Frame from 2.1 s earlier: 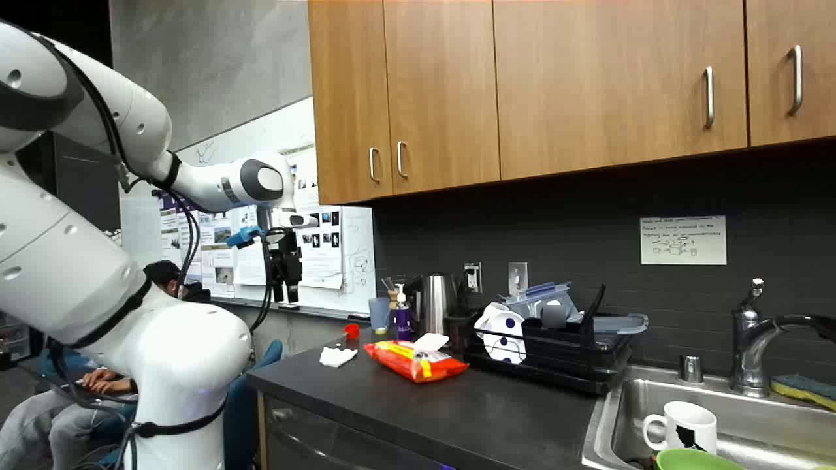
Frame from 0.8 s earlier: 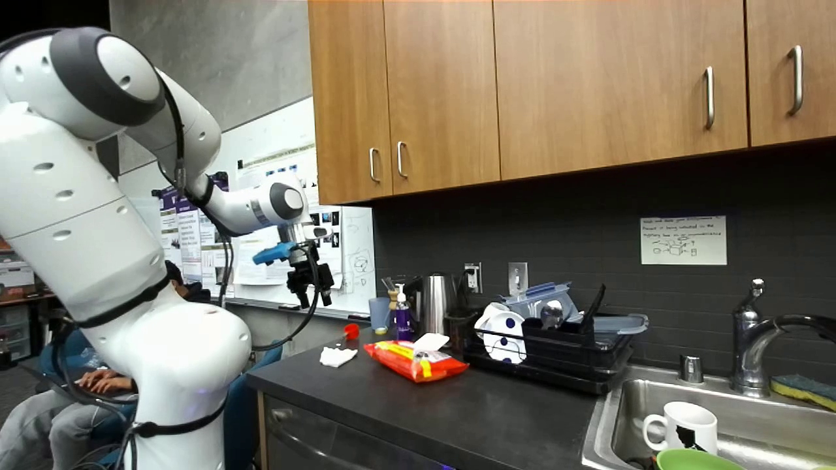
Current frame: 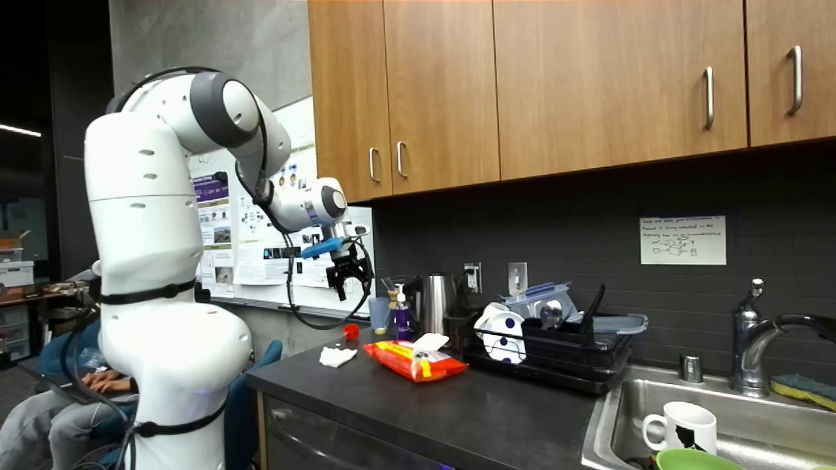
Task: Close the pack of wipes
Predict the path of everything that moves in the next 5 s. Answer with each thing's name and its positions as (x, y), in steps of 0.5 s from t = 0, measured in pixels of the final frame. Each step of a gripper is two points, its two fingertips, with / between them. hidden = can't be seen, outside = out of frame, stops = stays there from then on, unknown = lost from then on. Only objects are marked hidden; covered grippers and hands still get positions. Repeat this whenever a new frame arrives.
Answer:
gripper: (368, 297)/(345, 301) (368, 297)/(345, 302) (373, 305)/(350, 310) (382, 328)/(359, 331) (391, 339)/(369, 340) (402, 339)/(380, 339) (409, 340)/(388, 340) (418, 335)/(397, 335) (426, 333)/(406, 334) (432, 331)/(411, 333) (437, 332)/(417, 335)

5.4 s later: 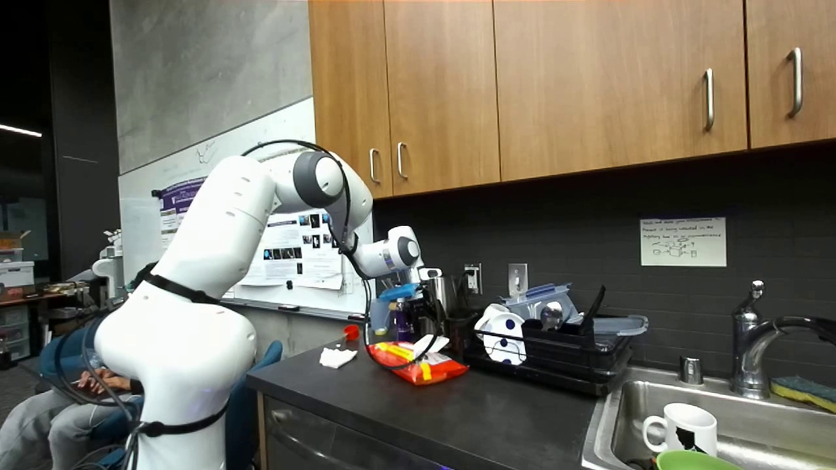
gripper: (441, 334)/(420, 336) (442, 336)/(422, 338) (445, 335)/(424, 337) (447, 338)/(427, 340) (449, 341)/(429, 343) (452, 339)/(432, 341) (450, 338)/(430, 341) (447, 341)/(427, 345) (440, 339)/(419, 345) (433, 342)/(412, 348) (432, 344)/(411, 350)

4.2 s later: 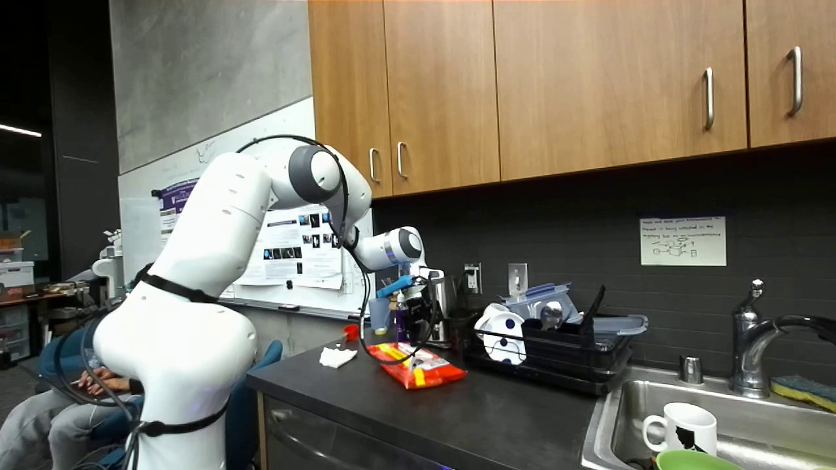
gripper: (436, 340)/(416, 346) (432, 342)/(411, 349) (433, 346)/(412, 352) (434, 349)/(412, 353) (434, 351)/(413, 355) (434, 352)/(412, 355) (428, 356)/(406, 357) (413, 361)/(391, 358) (400, 352)/(376, 350) (387, 343)/(363, 340) (381, 344)/(356, 341)

